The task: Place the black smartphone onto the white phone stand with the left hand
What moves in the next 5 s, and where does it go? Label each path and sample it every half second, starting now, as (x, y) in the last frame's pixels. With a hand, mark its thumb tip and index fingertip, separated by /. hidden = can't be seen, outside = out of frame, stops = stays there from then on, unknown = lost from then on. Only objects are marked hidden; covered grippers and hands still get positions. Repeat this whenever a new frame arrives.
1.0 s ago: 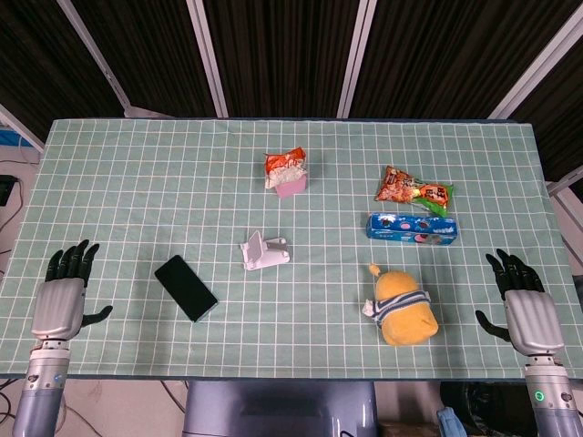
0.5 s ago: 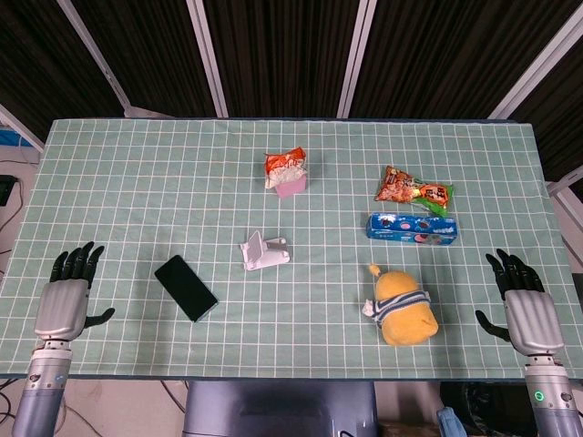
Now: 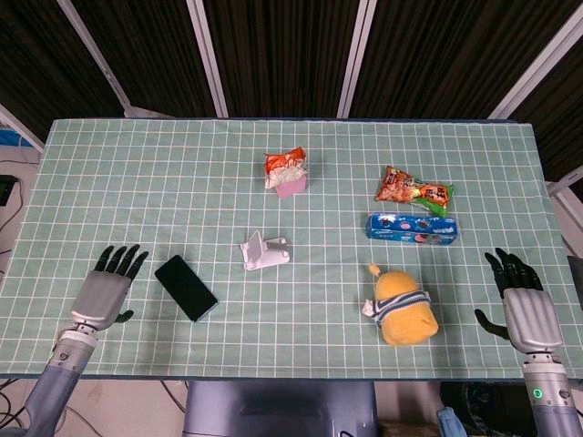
black smartphone: (186, 288) (186, 288) (186, 288) (186, 288) (187, 290) (186, 290) (189, 280) (197, 255) (218, 241) (243, 239) (251, 237)
left hand: (132, 312)/(148, 252) (159, 305)/(188, 261) (169, 307)/(197, 268) (172, 306)/(199, 271) (176, 306)/(202, 272) (176, 306)/(202, 272) (181, 297)/(203, 261) (195, 274)/(207, 235) (222, 261)/(223, 222) (249, 258)/(243, 223) (258, 255)/(251, 224)

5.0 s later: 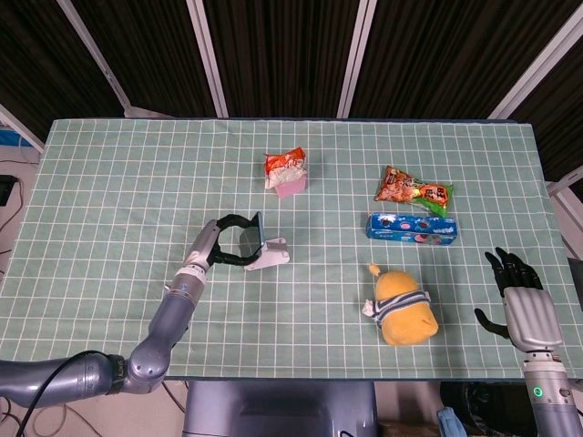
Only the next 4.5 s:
left hand: (259, 255)/(251, 224) (260, 256)/(254, 225) (262, 257)/(257, 226) (262, 258)/(257, 228) (261, 260)/(256, 229) (260, 260)/(254, 228) (252, 256)/(243, 218) (232, 264)/(221, 215) (168, 280)/(154, 225) (117, 293)/(102, 235)

